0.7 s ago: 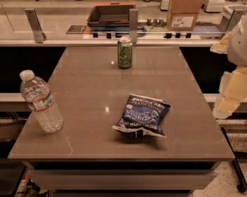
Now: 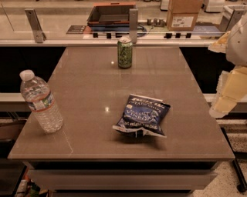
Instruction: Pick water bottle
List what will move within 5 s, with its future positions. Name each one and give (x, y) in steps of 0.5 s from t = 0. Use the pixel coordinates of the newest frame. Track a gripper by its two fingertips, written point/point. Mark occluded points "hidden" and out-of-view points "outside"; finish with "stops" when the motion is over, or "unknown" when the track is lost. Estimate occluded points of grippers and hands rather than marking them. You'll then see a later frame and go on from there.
robot gripper: (213, 114)/(210, 48) (188, 112)/(189, 48) (162, 110)/(167, 48) (139, 116)/(147, 52) (123, 118)/(134, 54) (110, 121)/(123, 59) (98, 124)/(113, 63) (76, 122)/(95, 65) (55, 118)/(75, 64) (44, 115)/(63, 68) (37, 111)/(51, 78)

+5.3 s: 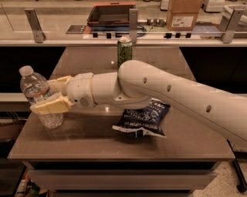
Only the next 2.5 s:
clear plastic water bottle: (42, 98) (40, 97) (39, 98) (36, 94) (31, 80) (25, 66)
robot gripper: (33, 109)/(42, 84) (32, 106)/(41, 85) (32, 106)/(40, 85) (30, 103)/(38, 81) (24, 90)/(32, 67) (18, 77)/(27, 52)

